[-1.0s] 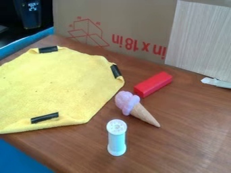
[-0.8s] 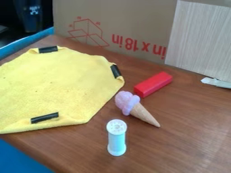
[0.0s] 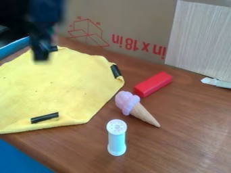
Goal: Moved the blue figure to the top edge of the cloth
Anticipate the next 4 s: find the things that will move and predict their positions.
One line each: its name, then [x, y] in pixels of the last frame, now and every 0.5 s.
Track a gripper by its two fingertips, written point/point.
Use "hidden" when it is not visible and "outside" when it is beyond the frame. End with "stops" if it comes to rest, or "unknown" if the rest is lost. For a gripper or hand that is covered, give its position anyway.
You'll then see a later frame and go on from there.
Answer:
light blue thread spool: [117, 138] [117, 138] [117, 138] [117, 138] [118, 139] [113, 140] [93, 104] [76, 59] [85, 58]
black robot gripper: [41, 60]/[38, 36] [81, 111]/[76, 84] [106, 135]/[98, 108] [115, 144]/[107, 116] [125, 154]/[115, 126] [116, 150]/[109, 131] [95, 108]/[86, 97] [80, 60]/[68, 56] [89, 60]/[77, 56]

